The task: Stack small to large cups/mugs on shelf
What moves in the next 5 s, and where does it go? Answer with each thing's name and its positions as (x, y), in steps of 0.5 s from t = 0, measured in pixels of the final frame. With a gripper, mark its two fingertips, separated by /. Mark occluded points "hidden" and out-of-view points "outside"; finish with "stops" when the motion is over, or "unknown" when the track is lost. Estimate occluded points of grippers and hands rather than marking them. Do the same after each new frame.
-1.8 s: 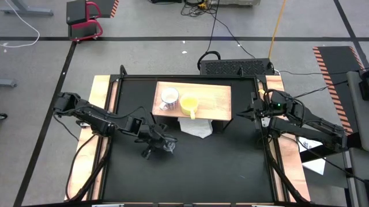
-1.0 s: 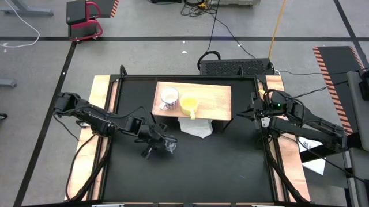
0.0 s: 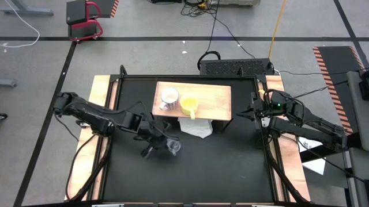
clear glass mug: (173, 145) (173, 140) (168, 136) (167, 133) (167, 134) (174, 132) (179, 125) (184, 118) (188, 114) (193, 113) (207, 105)
left gripper: (168, 147)/(169, 145) (166, 144)/(167, 142) (161, 141)/(162, 139) (160, 139)/(161, 137) (160, 139)/(161, 137) (167, 137)/(168, 136) (170, 129)/(172, 128) (174, 122)/(175, 120) (179, 120)/(180, 118) (185, 120)/(186, 118) (201, 112)/(202, 110)

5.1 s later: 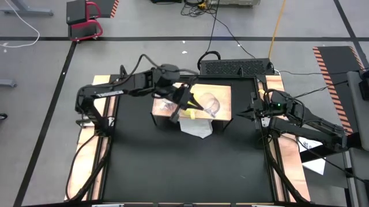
clear glass mug: (209, 104) (216, 97) (213, 99) (210, 102) (209, 104) (208, 105) stops
left gripper: (203, 110)/(204, 109) (212, 102)/(213, 101) (210, 103)/(211, 101) (207, 105)/(208, 103) (206, 108)/(207, 106) (205, 110)/(206, 108) (204, 111)/(205, 109) stops

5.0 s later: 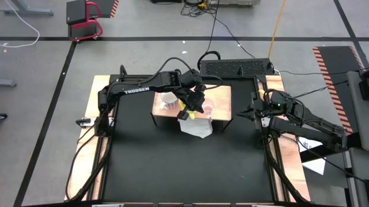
left gripper: (203, 113)/(204, 112) (203, 113)/(204, 111) (203, 112)/(204, 110) (203, 112)/(204, 110) (203, 112)/(205, 109) (204, 111)/(207, 106) (205, 111)/(208, 105) (200, 115)/(203, 108) (182, 125)/(186, 119) (162, 122)/(164, 118) (155, 123)/(155, 121)

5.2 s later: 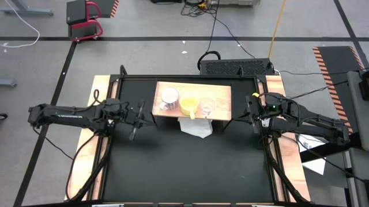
right gripper: (234, 118)/(234, 120) (234, 118)/(234, 120) (232, 117)/(232, 118) (225, 113)/(225, 114) (218, 108)/(219, 109) (214, 105)/(215, 106) (213, 103)/(213, 104) (211, 103)/(212, 104) (211, 104)/(212, 106) stops

